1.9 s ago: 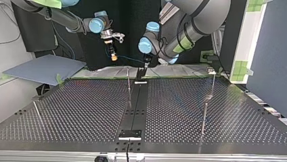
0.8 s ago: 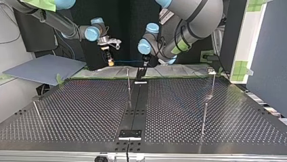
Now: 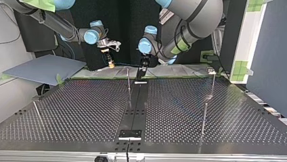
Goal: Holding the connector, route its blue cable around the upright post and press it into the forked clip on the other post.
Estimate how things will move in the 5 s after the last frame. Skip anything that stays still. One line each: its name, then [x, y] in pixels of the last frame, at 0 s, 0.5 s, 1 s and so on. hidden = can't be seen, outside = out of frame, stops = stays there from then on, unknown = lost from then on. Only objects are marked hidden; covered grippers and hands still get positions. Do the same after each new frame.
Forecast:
robot's left gripper: [144, 69] [142, 70] [141, 67] [139, 67] [139, 70] [139, 72] [139, 76] [139, 74] [140, 71] stops
robot's right gripper: [112, 65] [112, 65] [110, 67] [109, 70] [107, 72] [105, 74] [103, 75] [104, 74] stops

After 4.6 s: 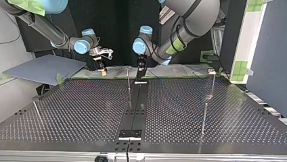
blue cable with connector: [166, 92] [166, 92] [166, 93] [165, 94] [165, 95] [164, 96] stops
robot's left gripper: [140, 70] [139, 70] [141, 71] [141, 77] [142, 80] [141, 80] [141, 77] [142, 70] [137, 66] [137, 58] [138, 59]
robot's right gripper: [105, 72] [105, 72] [104, 74] [101, 75] stops

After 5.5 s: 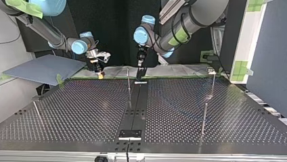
blue cable with connector: [163, 97] [163, 97] [163, 97] [163, 97] [163, 97] [163, 97] [164, 95] [165, 94] [166, 93] [167, 91] [168, 90]
robot's left gripper: [140, 63] [138, 61] [132, 60] [134, 59] [137, 59] [137, 60] [137, 59] [137, 59] [138, 59] [138, 57] [138, 55]
robot's right gripper: [102, 76] [102, 76] [102, 75] [102, 75] [102, 75] [103, 75] [103, 67] [108, 64] [108, 65] [110, 61] [112, 60]

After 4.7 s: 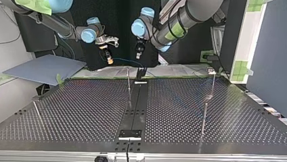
robot's left gripper: [139, 56] [138, 55] [138, 55] [137, 57] [138, 61] [140, 63] [140, 63] [138, 62] [136, 63] [134, 68] [134, 69]
robot's right gripper: [111, 60] [113, 60] [115, 60] [116, 60] [116, 59] [115, 60] [115, 60] [112, 62] [109, 66] [109, 69] [108, 70]

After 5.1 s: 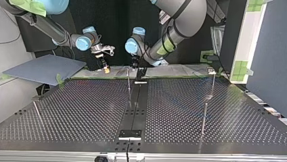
robot's left gripper: [134, 70] [135, 70] [133, 69] [133, 71] [134, 74] [134, 73] [137, 76] [137, 78] [136, 78] [135, 76] [132, 70]
robot's right gripper: [108, 70] [107, 70] [107, 70] [107, 70] [106, 72] [107, 72] [106, 72] stops

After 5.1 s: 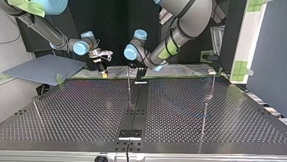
robot's left gripper: [131, 69] [131, 68] [130, 65] [130, 65] [131, 65] [126, 62] [122, 49] [125, 49] [135, 54] [138, 49] [145, 40]

